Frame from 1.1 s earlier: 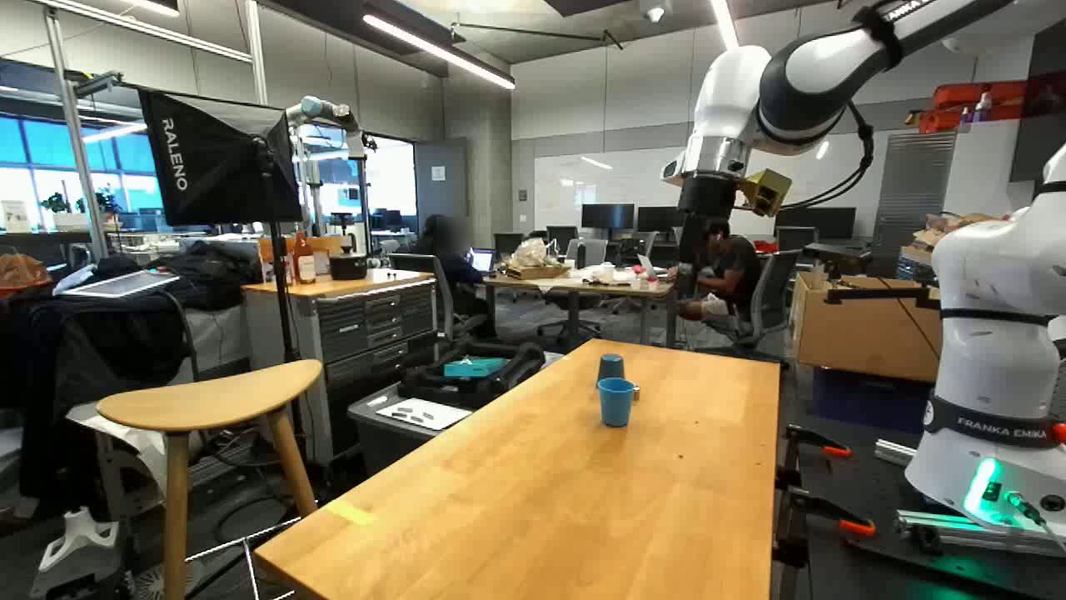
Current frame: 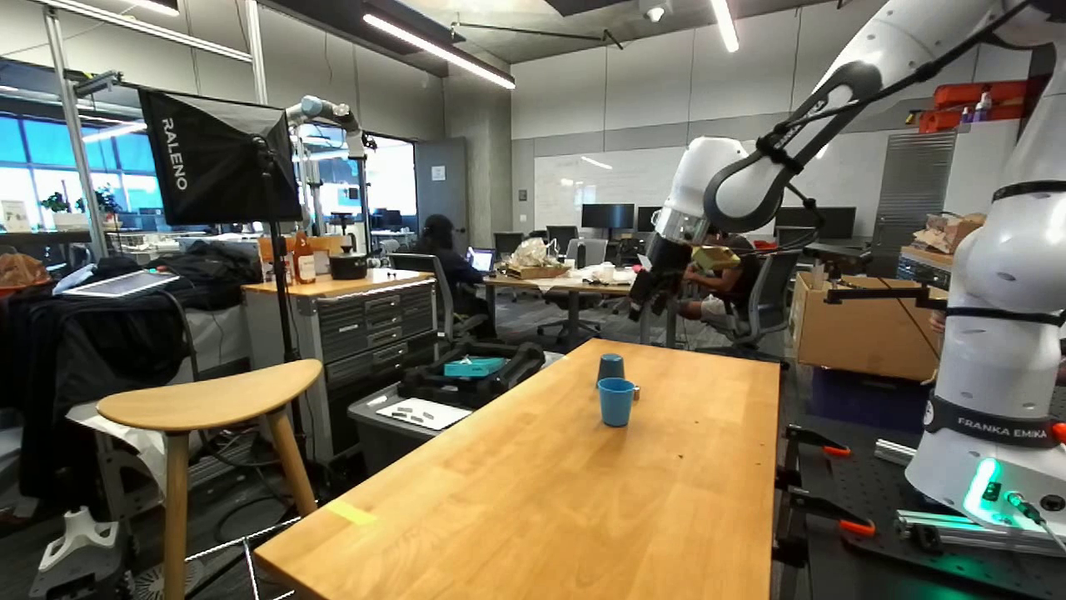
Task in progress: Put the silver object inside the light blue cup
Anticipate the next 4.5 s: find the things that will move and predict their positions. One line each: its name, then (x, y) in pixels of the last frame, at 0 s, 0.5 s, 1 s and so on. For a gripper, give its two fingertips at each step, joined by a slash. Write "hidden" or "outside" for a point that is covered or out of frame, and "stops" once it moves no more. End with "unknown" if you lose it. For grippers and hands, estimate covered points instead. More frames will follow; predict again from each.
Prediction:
small silver object: (635, 393) (635, 393) (635, 393) (634, 393) (624, 384) (615, 376) (606, 368) hidden hidden hidden
gripper: (655, 313)/(634, 320) (664, 336)/(636, 343) (652, 386)/(620, 394) (646, 392)/(613, 398) (644, 392)/(623, 395) (639, 393)/(628, 394) (605, 367)/(594, 366) (612, 378)/(600, 378) (624, 389)/(612, 389) (615, 385)/(611, 385)

